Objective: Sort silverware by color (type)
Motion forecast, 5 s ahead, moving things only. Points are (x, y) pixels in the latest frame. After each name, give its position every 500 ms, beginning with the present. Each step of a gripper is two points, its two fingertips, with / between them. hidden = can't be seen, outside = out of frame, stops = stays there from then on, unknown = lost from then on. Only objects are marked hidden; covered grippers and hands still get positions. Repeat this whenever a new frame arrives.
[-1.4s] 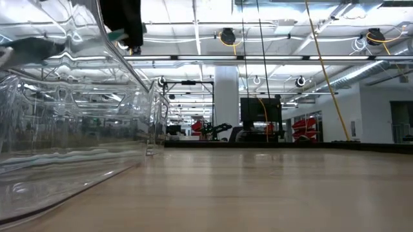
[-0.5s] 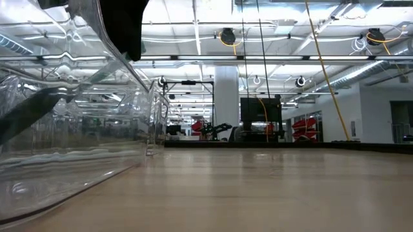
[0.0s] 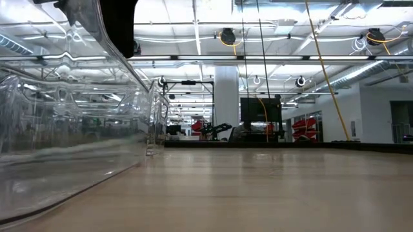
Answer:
robot's left gripper: (117, 59)/(127, 59) (116, 62)/(124, 63) (199, 13)/(199, 14) (200, 20)/(200, 20) (184, 42)/(184, 42) (185, 53)/(185, 53) (181, 65)/(181, 65) (149, 67)/(149, 67) (121, 70)/(121, 70) (117, 65)/(117, 65) (105, 59)/(105, 59)
robot's right gripper: outside outside outside outside (347, 13)/(347, 13) (343, 30)/(343, 30) (333, 52)/(333, 52) (328, 61)/(328, 61) (327, 60)/(327, 60) (323, 63)/(323, 63) (323, 65)/(323, 65)

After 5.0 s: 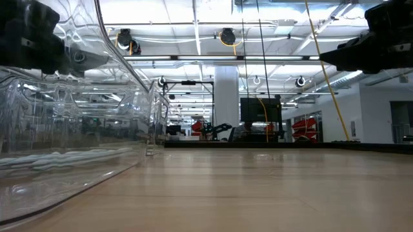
robot's left gripper: (105, 59)/(105, 59) (99, 61)/(99, 61) (99, 63)/(99, 63) (99, 62)/(99, 62) (99, 65)/(99, 65) (95, 52)/(95, 52) (97, 65)/(97, 65) (96, 60)/(96, 60) (92, 53)/(92, 53) stops
robot's right gripper: (323, 65)/(323, 65) (327, 53)/(327, 53) (338, 54)/(338, 54) (326, 64)/(326, 64) (326, 64)/(326, 64) (325, 57)/(325, 57) stops

